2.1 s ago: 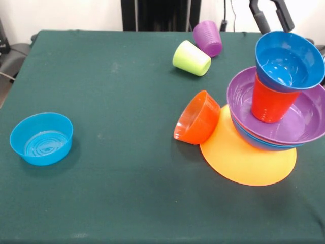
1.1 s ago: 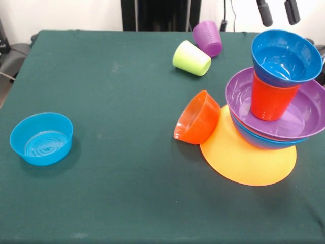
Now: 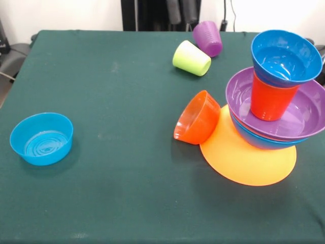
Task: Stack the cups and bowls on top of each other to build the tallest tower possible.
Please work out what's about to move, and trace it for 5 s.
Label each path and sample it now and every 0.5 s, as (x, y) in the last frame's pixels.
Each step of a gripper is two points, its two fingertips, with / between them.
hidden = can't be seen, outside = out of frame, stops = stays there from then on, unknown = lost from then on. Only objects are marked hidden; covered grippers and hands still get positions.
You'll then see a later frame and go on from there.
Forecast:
gripper: (189, 20)/(177, 21) (155, 33)/(149, 32) (182, 48)/(175, 48) (227, 40)/(218, 43) (238, 28)/(229, 32) (232, 17)/(224, 21) (232, 14)/(225, 19) (224, 16)/(218, 21) (208, 19)/(202, 23) (196, 22)/(190, 26) (184, 31)/(179, 34)

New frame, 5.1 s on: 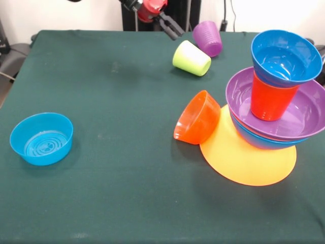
light green cup: (191, 58) (191, 58) (191, 58) (191, 58) (191, 58) (192, 58) (194, 56) (195, 56) (196, 53) (196, 49) (189, 46)
purple ribbed cup: (208, 39) (208, 39) (208, 39) (208, 39) (208, 39) (208, 39) (208, 39) (208, 39) (210, 37) (218, 34) (224, 32)
gripper: (181, 34)/(176, 37) (172, 40)/(168, 42) (176, 47)/(172, 49) (184, 50)/(181, 52) (186, 50)/(182, 52) (183, 49)/(180, 52) (178, 48)/(176, 50) (185, 45)/(183, 47) (192, 43)/(191, 44) (192, 43)/(192, 43) (188, 37)/(188, 37)

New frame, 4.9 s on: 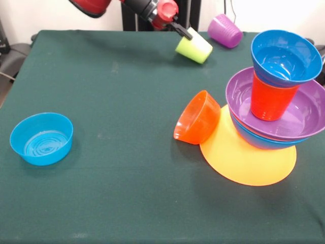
light green cup: (193, 46) (171, 44) (142, 35) (118, 14) (139, 1) (164, 1) hidden hidden hidden hidden hidden
purple ribbed cup: (225, 31) (218, 35) (207, 42) (203, 46) (204, 45) (208, 42) (214, 37) (216, 36) (212, 38) (209, 41) (209, 40)
gripper: (190, 38)/(190, 38) (173, 32)/(173, 32) (144, 19)/(144, 19) outside outside outside outside outside outside outside outside

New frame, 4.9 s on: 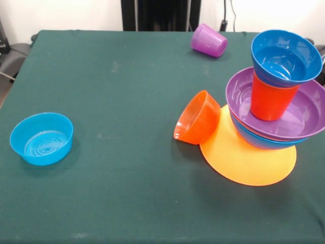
light green cup: hidden (195, 1) (194, 2) (189, 4) (189, 9) (205, 14) (240, 12) (282, 12) (298, 14) (286, 27) (291, 35)

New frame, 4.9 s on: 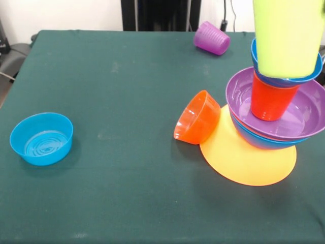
light green cup: (289, 36) (300, 32) (298, 28) (297, 25) (292, 23) (296, 21) (291, 27) (281, 40) (279, 45) (289, 42) (295, 39)
gripper: outside outside outside outside outside outside (323, 8)/(323, 8) (308, 27)/(308, 27) (306, 31)/(306, 31) (323, 25)/(323, 25) outside

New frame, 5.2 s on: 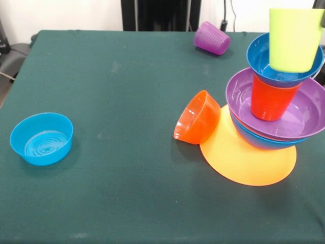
light green cup: (296, 39) (291, 42) (286, 44) (285, 45) (284, 45) (285, 50) (287, 53) stops
gripper: outside (320, 27)/(320, 27) (314, 30)/(314, 30) (310, 31)/(310, 31) (310, 31)/(310, 31) (311, 36)/(311, 36) (313, 42)/(313, 42) outside/(299, 40) outside/(299, 41) outside/(302, 39) outside/(313, 26)

